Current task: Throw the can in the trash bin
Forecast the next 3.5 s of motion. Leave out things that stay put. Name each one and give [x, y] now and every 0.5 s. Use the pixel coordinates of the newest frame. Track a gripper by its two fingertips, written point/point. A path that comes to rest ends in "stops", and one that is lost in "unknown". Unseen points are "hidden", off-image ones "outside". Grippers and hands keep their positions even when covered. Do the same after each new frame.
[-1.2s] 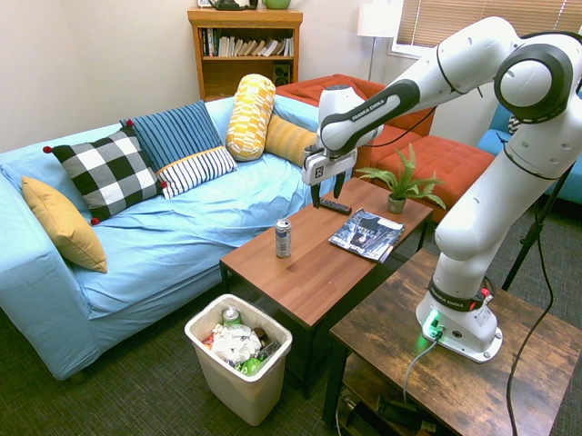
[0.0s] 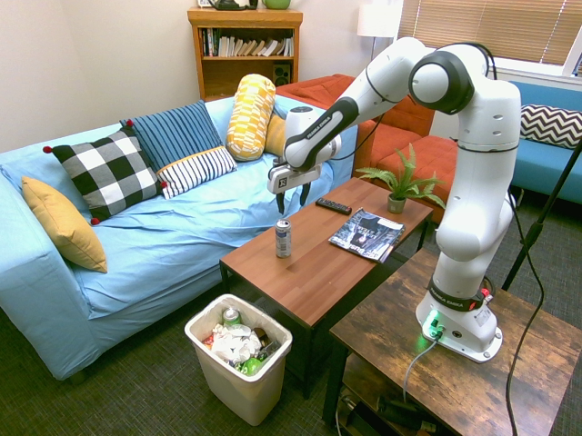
silver drink can: [283, 239] [283, 239] [283, 239] [283, 239] [283, 239] [282, 235] [268, 229] [247, 230]
robot gripper: [282, 213]/[302, 205] [277, 224]/[297, 215] [272, 234]/[292, 225] [274, 238]/[293, 229] [275, 238]/[292, 229] [275, 233]/[290, 225] [260, 228]/[274, 220] [239, 231]/[253, 222]

